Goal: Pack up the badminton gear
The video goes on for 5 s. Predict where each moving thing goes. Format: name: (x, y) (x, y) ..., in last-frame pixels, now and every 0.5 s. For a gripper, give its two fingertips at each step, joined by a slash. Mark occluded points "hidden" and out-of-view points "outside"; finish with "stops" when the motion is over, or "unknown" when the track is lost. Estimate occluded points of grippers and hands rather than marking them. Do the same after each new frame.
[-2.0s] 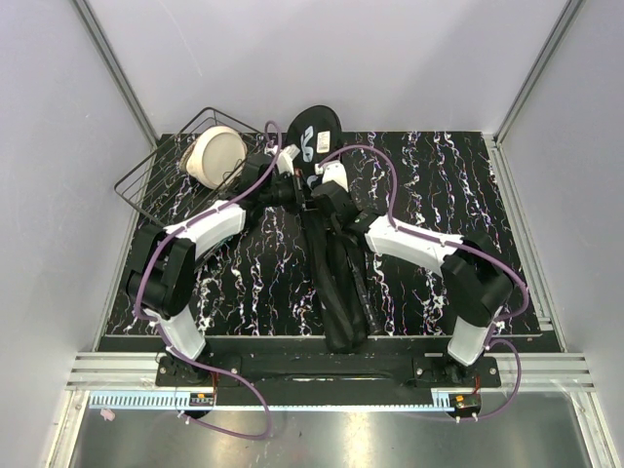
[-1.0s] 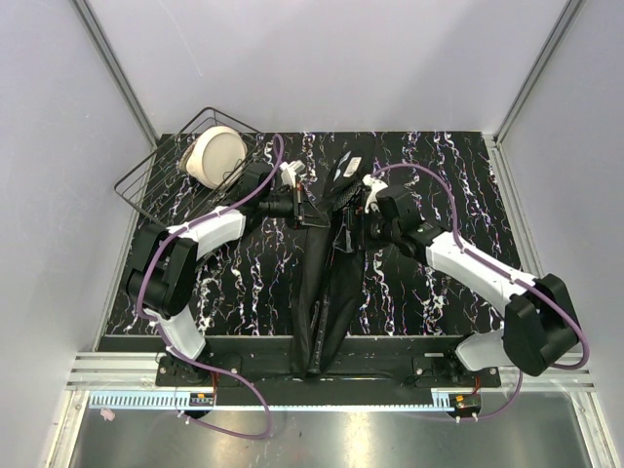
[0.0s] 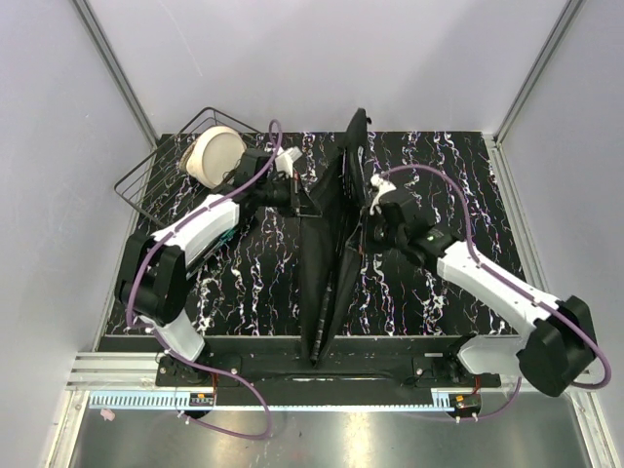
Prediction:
black Crossway racket bag: (332, 230) (326, 244) (339, 235) (347, 232) (351, 232) (354, 232) (358, 230) (362, 227) stops
robot's left gripper: (321, 214)/(321, 214) (325, 225)/(325, 225) (332, 238)/(346, 240) (339, 235)/(354, 246) (339, 251)/(351, 262) (335, 256)/(335, 256) (344, 255)/(344, 255) (343, 256)/(343, 256) (345, 252)/(345, 252) stops
robot's right gripper: (349, 244)/(349, 244) (338, 259)/(338, 259) (335, 249)/(335, 249) (351, 245)/(351, 245) (356, 234)/(356, 235) (375, 211)/(394, 225) (430, 207)/(446, 220) (440, 198)/(443, 204) (432, 198)/(433, 202) (433, 193)/(434, 197) (428, 189)/(428, 192)

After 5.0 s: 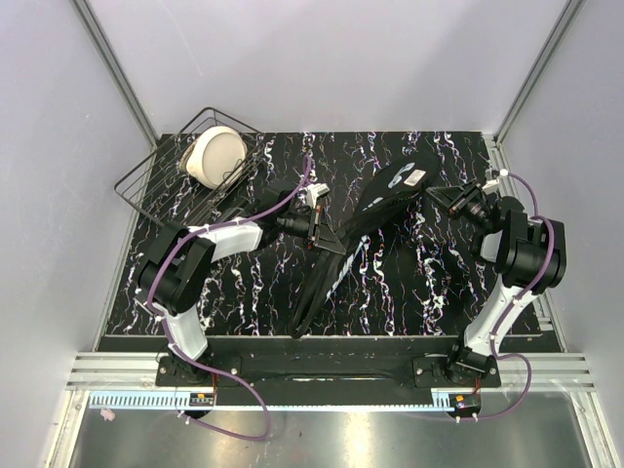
black Crossway racket bag: (363, 225) (362, 228) (359, 235) (355, 248) (355, 247) (350, 243) (340, 242) (336, 240) (335, 222) (322, 198) (319, 199)
robot's left gripper: (346, 251)/(346, 251) (345, 252)/(345, 252) (343, 256)/(353, 258) (364, 227)/(378, 234) (374, 235)/(374, 235) (360, 230)/(372, 233) (360, 163)/(378, 170) (379, 194)/(385, 196) (361, 157)/(361, 157) (326, 123)/(326, 123) (323, 129)/(323, 129)
robot's right gripper: (428, 189)/(428, 192) (427, 191)/(427, 191) (420, 189)/(420, 189) (416, 191)/(416, 191) (409, 193)/(409, 193) (377, 217)/(377, 217) (370, 215)/(370, 215) (365, 218)/(365, 218) (338, 224)/(338, 224) (330, 244)/(338, 243) (321, 192)/(332, 187)

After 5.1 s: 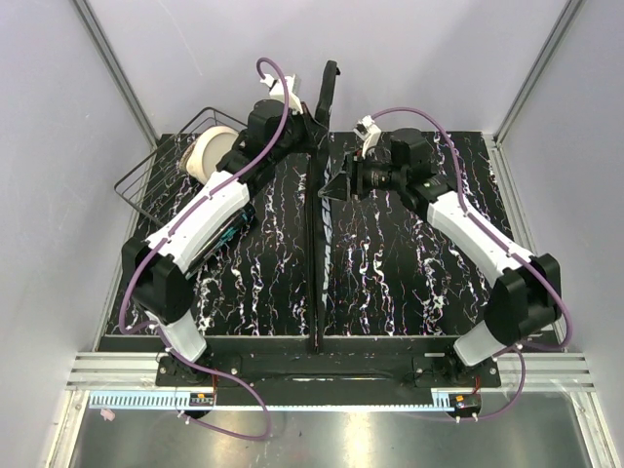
black Crossway racket bag: (319, 200) (320, 200) (321, 200) (310, 194) (297, 187) (285, 177) (275, 177) (272, 172) (280, 200) (315, 222) (326, 219)
robot's left gripper: (324, 129)/(324, 129) (326, 129)/(326, 129) (326, 130)/(326, 130) (322, 128)/(323, 128) (291, 113)/(291, 113) (276, 103)/(277, 103) (265, 105)/(265, 105) (267, 95)/(267, 95) (339, 160)/(340, 161) (383, 195)/(385, 203) (356, 176)/(373, 193)
robot's right gripper: (319, 193)/(329, 188) (316, 194)/(320, 190) (314, 187)/(317, 185) (314, 188)/(314, 188) (311, 220)/(311, 220) (327, 286)/(327, 286) (319, 314)/(319, 314) (326, 313)/(336, 312) (368, 287)/(382, 284) (386, 290)/(400, 288) (405, 282)/(426, 282)

